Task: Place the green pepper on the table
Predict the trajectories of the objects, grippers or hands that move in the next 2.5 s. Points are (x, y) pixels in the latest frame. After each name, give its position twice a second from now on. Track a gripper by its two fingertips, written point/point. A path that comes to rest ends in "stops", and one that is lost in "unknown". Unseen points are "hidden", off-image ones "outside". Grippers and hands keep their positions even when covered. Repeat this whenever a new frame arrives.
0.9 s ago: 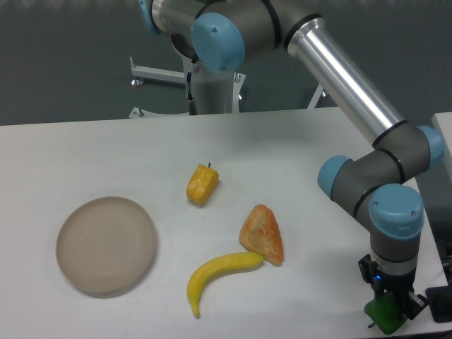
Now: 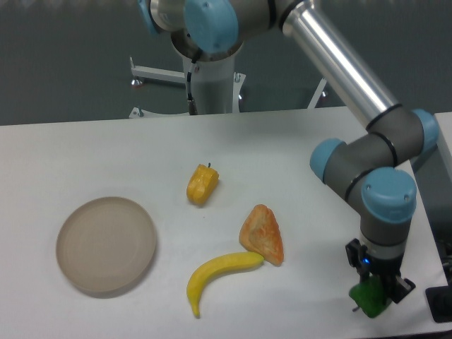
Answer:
green pepper: (369, 297) (359, 241) (335, 195) (307, 178) (299, 174) (301, 175)
gripper: (379, 296)/(371, 289) (372, 244)/(364, 237) (342, 189)/(335, 183) (312, 174)/(305, 169) (307, 173)/(300, 167) (327, 178)/(300, 156)

